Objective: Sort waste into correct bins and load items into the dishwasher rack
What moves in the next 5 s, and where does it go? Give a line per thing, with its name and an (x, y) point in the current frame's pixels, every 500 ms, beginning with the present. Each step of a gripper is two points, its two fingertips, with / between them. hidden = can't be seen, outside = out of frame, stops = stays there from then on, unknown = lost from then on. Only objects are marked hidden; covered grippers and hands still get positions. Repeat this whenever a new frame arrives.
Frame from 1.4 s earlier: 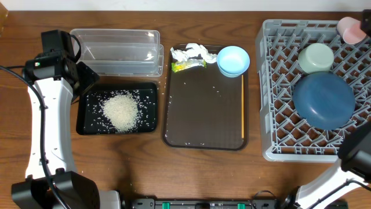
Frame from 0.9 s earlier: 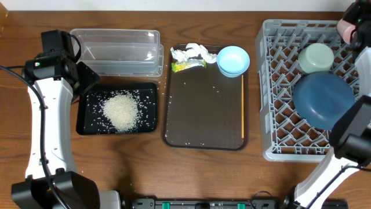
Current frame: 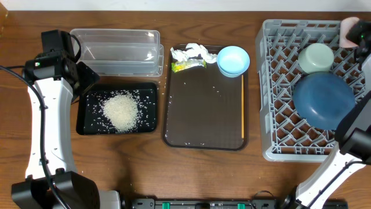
pink cup: (349, 33) (348, 36) (347, 40) (346, 44) (347, 47) (347, 51) stops
right gripper: (355, 28)/(350, 38) (352, 29)/(351, 42) (349, 30)/(352, 45) (346, 31)/(354, 49) (352, 35)/(358, 49) (356, 30)/(364, 42) (331, 17)/(338, 27) (223, 44)/(231, 55) (216, 59)/(228, 63) stops

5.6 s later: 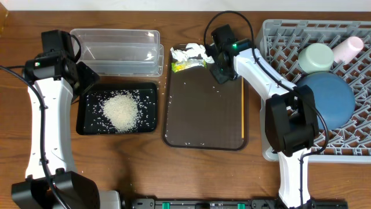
small light blue bowl: (233, 62) (235, 67) hidden (362, 61) (368, 70) (365, 72) (360, 73) (362, 79) (366, 90) (367, 96) (367, 96)
right gripper: (219, 63)/(224, 63) (221, 65)/(225, 65) (277, 42)/(282, 42) (358, 51)/(362, 56) outside (369, 71)/(368, 85) (366, 72)/(367, 85) (366, 73)/(368, 86) outside outside (366, 88)/(369, 105)

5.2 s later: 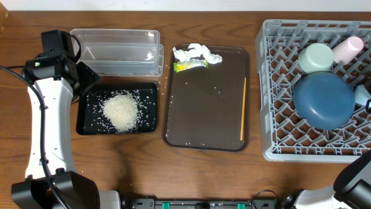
right gripper: (366, 88)/(369, 105) (367, 92)/(369, 108) outside (364, 87)/(368, 105) (368, 91)/(369, 108) outside (356, 91)/(359, 108) (316, 67)/(321, 82) (277, 42)/(284, 57) (258, 61)/(271, 70) (240, 79)/(258, 83)

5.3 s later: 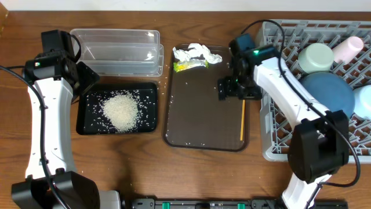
wooden chopstick: (243, 109) (243, 109) (243, 109) (243, 109) (238, 106) (251, 77) (270, 65) (273, 70) (272, 73) stops
right gripper: (228, 91)/(250, 91) (228, 93)/(249, 93) (231, 97)/(249, 97) (238, 100)/(246, 100) (236, 98)/(240, 98) (250, 68)/(254, 68) (269, 52)/(273, 52) (271, 50)/(276, 50) (283, 43)/(294, 44) (334, 28)/(342, 32) (358, 23)/(365, 28)

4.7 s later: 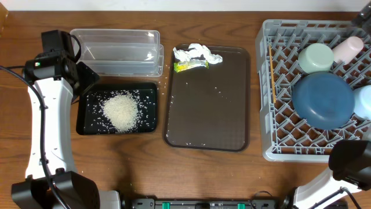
yellow-green snack wrapper: (191, 65) (191, 65) (191, 65) (191, 65) (191, 65) (191, 65) (190, 63) (187, 59) (185, 54) (152, 48) (131, 52)
left gripper: (71, 100)/(85, 85) (76, 107)/(90, 91) (130, 78)/(145, 58) (185, 66)/(198, 51) (187, 67)/(196, 55) (188, 68)/(194, 59) (188, 67)/(191, 59) (185, 62)/(188, 55) (183, 57)/(186, 52) (151, 51)/(154, 47) (129, 55)/(136, 44)

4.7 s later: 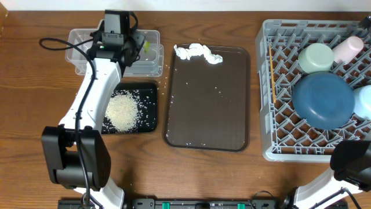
yellow-green snack wrapper: (131, 46) (130, 56) (130, 56) (130, 56) (130, 56) (130, 56) (130, 56) (130, 56) (130, 56) (130, 56) hidden
crumpled white napkin: (206, 53) (206, 53) (206, 53) hidden hidden (206, 53) (206, 53) (202, 50) (194, 40) (188, 35) hidden
left gripper: (131, 49)/(133, 45) (128, 58)/(138, 43) (190, 61)/(199, 48) (209, 67)/(218, 54) (211, 66)/(219, 55) (211, 66)/(218, 55) (213, 63)/(218, 57) (209, 58)/(213, 53) (198, 46)/(201, 42) (185, 42)/(188, 37) (168, 48)/(174, 40)

